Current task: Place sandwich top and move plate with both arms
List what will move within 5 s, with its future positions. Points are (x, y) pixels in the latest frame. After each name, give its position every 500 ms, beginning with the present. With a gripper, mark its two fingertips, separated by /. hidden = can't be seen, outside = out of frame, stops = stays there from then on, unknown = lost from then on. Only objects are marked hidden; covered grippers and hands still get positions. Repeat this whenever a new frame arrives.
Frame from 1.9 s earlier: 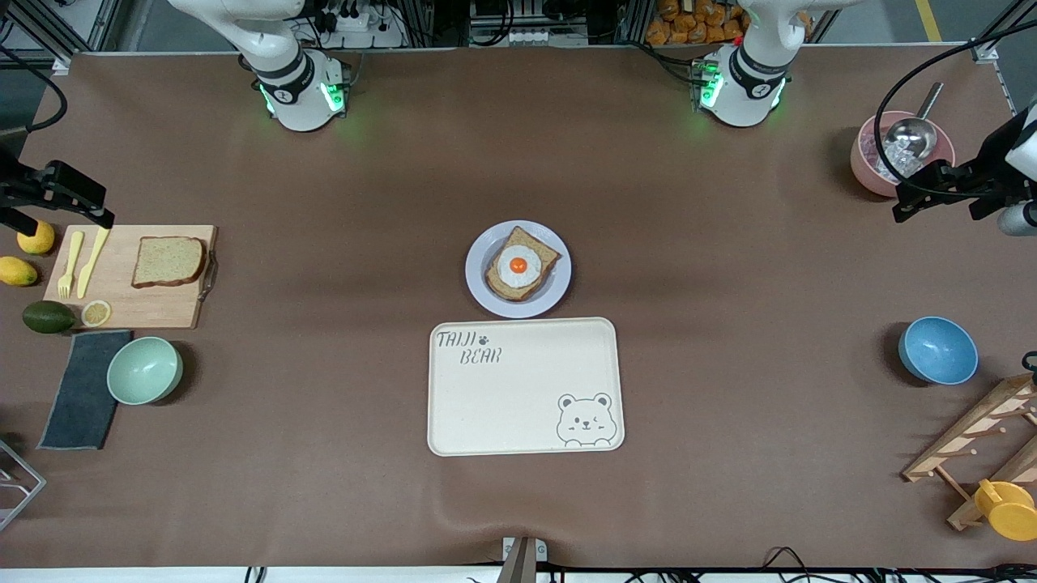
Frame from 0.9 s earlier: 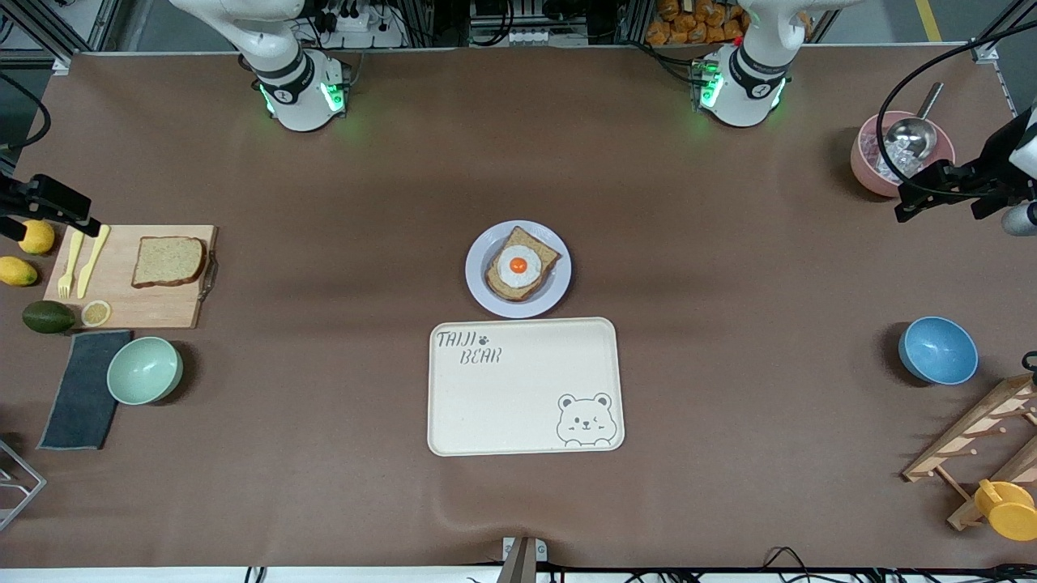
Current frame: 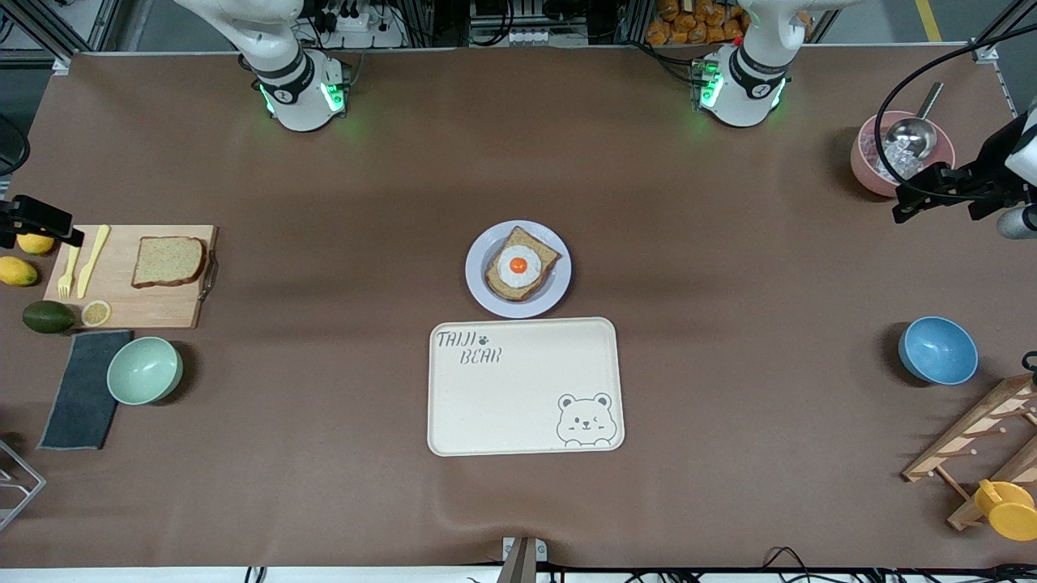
robot's right gripper: (16, 242)/(79, 240) (17, 245)/(76, 242) (25, 251)/(80, 246) (46, 253)/(93, 244) (62, 257)/(103, 245) (72, 264)/(110, 253) (87, 264)/(117, 256) (101, 264)/(130, 259) (116, 265)/(140, 261) (132, 263)/(149, 260) (138, 264)/(142, 263)

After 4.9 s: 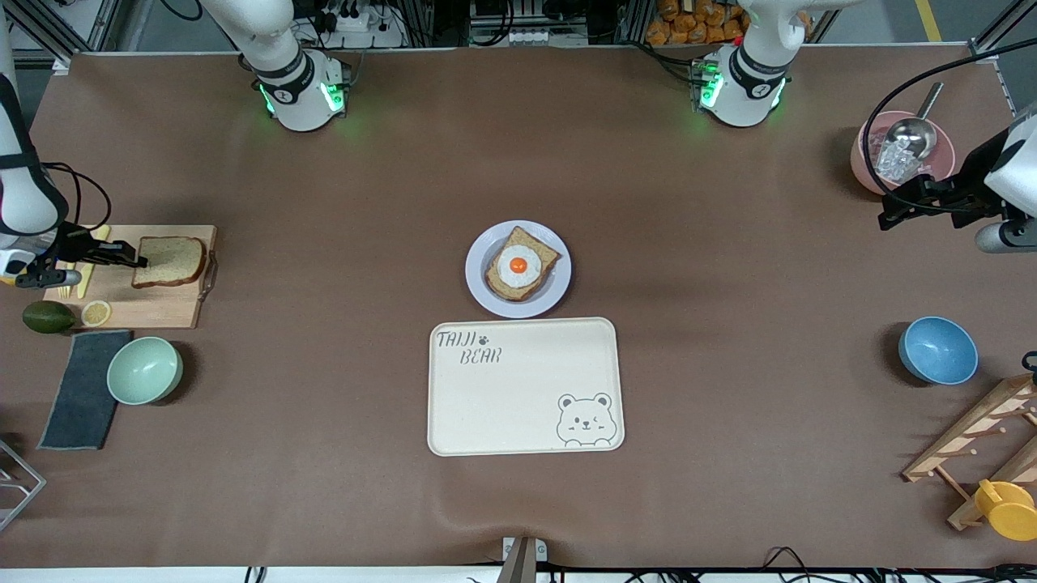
plain bread slice: (169, 261) (169, 261) (169, 261) (160, 264) (174, 265) (211, 278) (264, 283) (312, 284) (363, 286) (424, 280) (486, 274)
robot's left gripper: (884, 224)/(950, 222) (884, 224)/(950, 222) (881, 224)/(948, 222) (882, 225)/(947, 223) (882, 226)/(948, 223) (883, 226)/(949, 224) (871, 232)/(934, 231) (838, 243)/(891, 245) (801, 267)/(842, 272) (764, 270)/(789, 281) (728, 253)/(742, 268)
robot's right gripper: (137, 264)/(144, 263) (140, 263)/(141, 263) (138, 262)/(139, 262) (124, 265)/(125, 265) (137, 266)/(138, 266) (174, 281)/(175, 281) (230, 287)/(231, 287) (280, 289)/(280, 289) (329, 291)/(330, 291) (400, 285)/(401, 285) (454, 276)/(455, 276)

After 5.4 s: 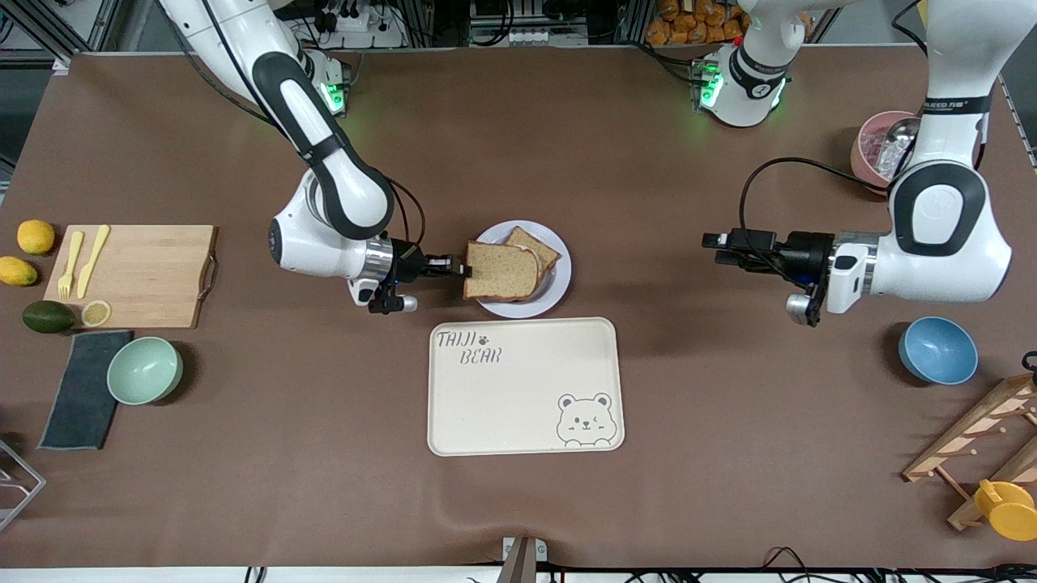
plain bread slice: (501, 270) (516, 260) stops
robot's left gripper: (704, 241)/(716, 256) (690, 236)/(698, 249) (659, 238)/(668, 247) (645, 248)/(651, 257) (623, 259)/(629, 268) (598, 265)/(605, 275) (581, 267)/(587, 276) (570, 273)/(576, 281) (561, 276)/(566, 283) stops
robot's right gripper: (470, 271)/(471, 271) (485, 259)/(486, 259) (495, 253)/(496, 253) (490, 255)/(498, 254) (481, 262)/(498, 259) (464, 278)/(482, 277) (414, 291)/(434, 290) (302, 305)/(330, 303) (209, 307)/(251, 302) (117, 285)/(174, 275) (65, 249)/(129, 239)

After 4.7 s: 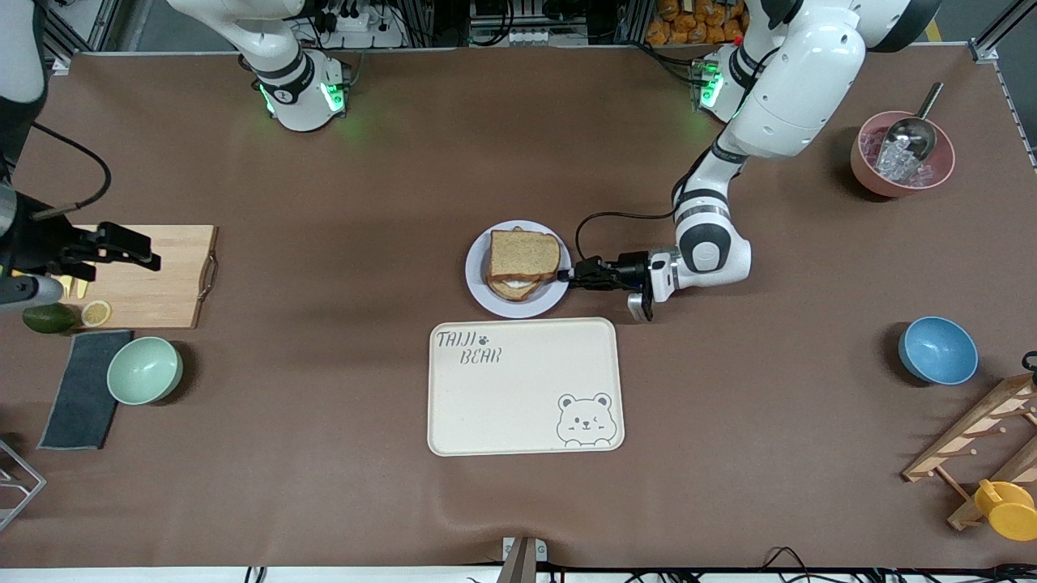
plain bread slice: (525, 256) (520, 260) (515, 265) (509, 271) (508, 286) (512, 306) (524, 331) (536, 354) (543, 364) (541, 368) (537, 372)
round white plate: (518, 269) (516, 273) (513, 277) (507, 286) (507, 302) (511, 322) (523, 346) (536, 367) (543, 375) (541, 380) (537, 385)
toast with fried egg: (522, 264) (518, 268) (515, 273) (509, 281) (507, 297) (511, 316) (523, 340) (536, 362) (543, 371) (541, 375) (537, 380)
robot's left gripper: (557, 276)/(561, 281) (559, 279)/(559, 280) (555, 284)/(556, 284) (550, 290)/(551, 291) (551, 302)/(551, 303) (561, 323)/(561, 323) (578, 346)/(578, 346) (587, 364)/(587, 365) (593, 372)/(593, 373) (588, 375)/(588, 375) (585, 381)/(585, 381)
robot's right gripper: (96, 274)/(156, 264) (51, 230)/(117, 219) (40, 223)/(112, 212) (37, 223)/(110, 214) (44, 218)/(114, 216) (45, 219)/(115, 218) (47, 220)/(117, 219) stops

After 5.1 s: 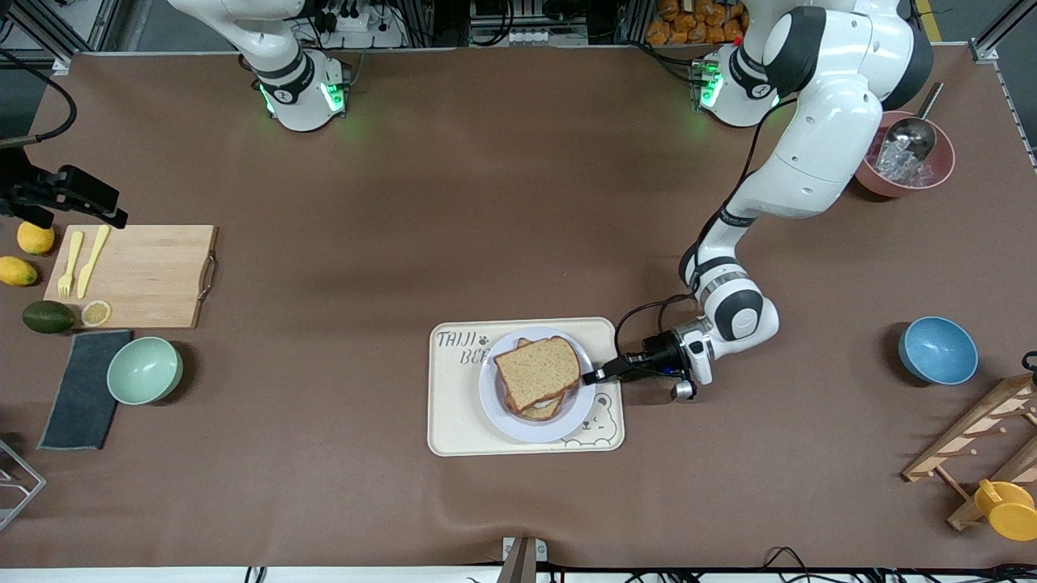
robot's left gripper: (585, 381)/(585, 382) (589, 382)/(589, 382) (589, 382)/(590, 383) (600, 379)/(606, 387) (617, 381)/(628, 388) (645, 378)/(665, 384) (696, 369)/(733, 377) (760, 336)/(810, 343) (845, 280)/(907, 285) (883, 228)/(951, 232) (895, 205)/(965, 208)

